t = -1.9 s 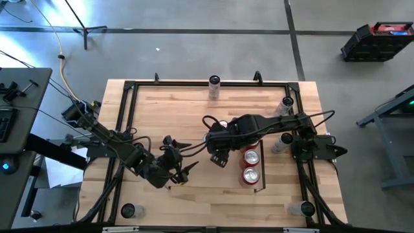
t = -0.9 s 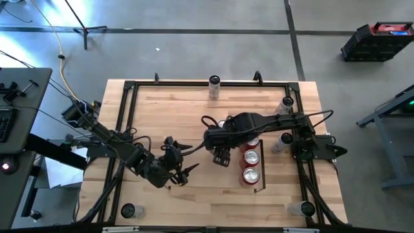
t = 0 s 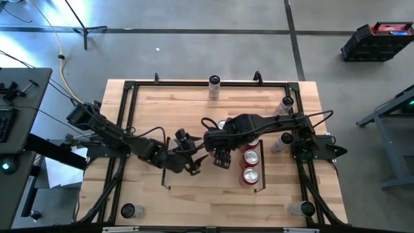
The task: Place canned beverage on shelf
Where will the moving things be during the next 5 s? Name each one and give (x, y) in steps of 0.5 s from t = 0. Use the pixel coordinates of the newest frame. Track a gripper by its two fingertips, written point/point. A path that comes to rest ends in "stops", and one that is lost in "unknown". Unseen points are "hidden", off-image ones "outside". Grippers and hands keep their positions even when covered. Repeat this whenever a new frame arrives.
robot's left gripper: (202, 138)/(208, 154) (203, 137)/(210, 153) (211, 143)/(215, 159) (212, 145)/(216, 158) (213, 145)/(216, 157) (213, 145)/(216, 157) (213, 145)/(216, 157) (208, 145)/(211, 157) (205, 149)/(208, 162) stops

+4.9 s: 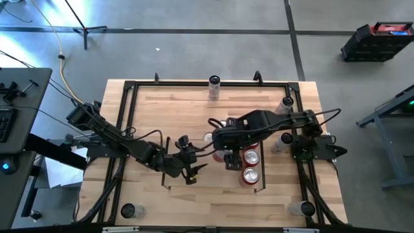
robot's left gripper: (205, 150)/(207, 163) (205, 150)/(208, 163) (205, 150)/(208, 163) (205, 150)/(208, 163) (205, 152)/(207, 165) (202, 152)/(204, 165) (202, 152)/(204, 165) (202, 153)/(203, 166) (200, 157)/(202, 170) (202, 158)/(205, 172) (203, 159)/(205, 172)
robot's right gripper: (224, 157)/(225, 141) (225, 159)/(225, 143) (223, 162)/(223, 146) (221, 152)/(221, 137) (220, 154)/(220, 139) (220, 153)/(220, 138) (220, 154)/(220, 137) (220, 153)/(220, 135) (218, 152)/(218, 133) (222, 155)/(221, 137) (219, 142)/(219, 136)

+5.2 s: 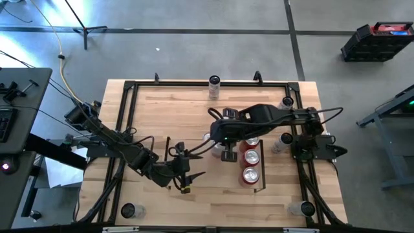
robot's right gripper: (218, 139)/(218, 138) (219, 139)/(219, 139) (223, 138)/(223, 138) (221, 137)/(221, 137) (219, 141)/(219, 141) (224, 138)/(224, 138) (222, 138)/(222, 138) (224, 140)/(224, 140) (224, 141)/(224, 141) (224, 144)/(224, 144) (217, 140)/(217, 140)

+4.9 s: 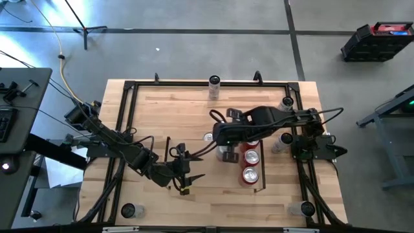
robot's right gripper: (221, 139)/(221, 139) (213, 152)/(213, 152) (216, 148)/(216, 148) (218, 141)/(218, 141) (223, 141)/(223, 141) (224, 145)/(224, 145) (224, 141)/(224, 141) (226, 140)/(226, 140) stops

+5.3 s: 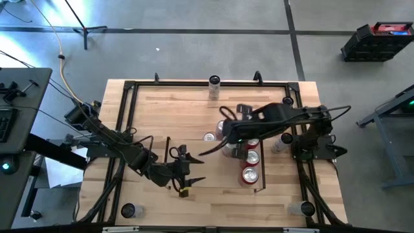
robot's left gripper: (204, 164)/(205, 178) (197, 175)/(195, 190) (190, 177)/(189, 194) (204, 161)/(206, 175) (215, 149)/(218, 161) (220, 142)/(224, 153) (222, 140)/(226, 152) (218, 148)/(221, 161) (215, 160)/(217, 174) stops
robot's right gripper: (229, 133)/(229, 133) (245, 113)/(245, 113) (258, 120)/(258, 120) (260, 140)/(260, 140) (264, 146)/(264, 146) (263, 152)/(263, 152) (260, 156)/(260, 156) (247, 175)/(247, 175) (250, 175)/(250, 175) (251, 177)/(251, 177) (254, 176)/(254, 176)

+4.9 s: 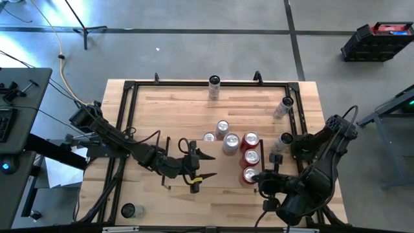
robot's left gripper: (215, 160)/(216, 173) (215, 160)/(216, 174) (215, 160)/(216, 174) (215, 160)/(216, 174) (215, 165)/(216, 179) stops
robot's right gripper: (253, 176)/(253, 176) (255, 176)/(255, 176) (254, 176)/(254, 176) (253, 177)/(253, 177) (253, 177)/(253, 177) (248, 166)/(248, 166) (247, 158)/(247, 158) (248, 161)/(248, 161) (253, 162)/(253, 162) (253, 158)/(253, 158) (251, 144)/(251, 144)

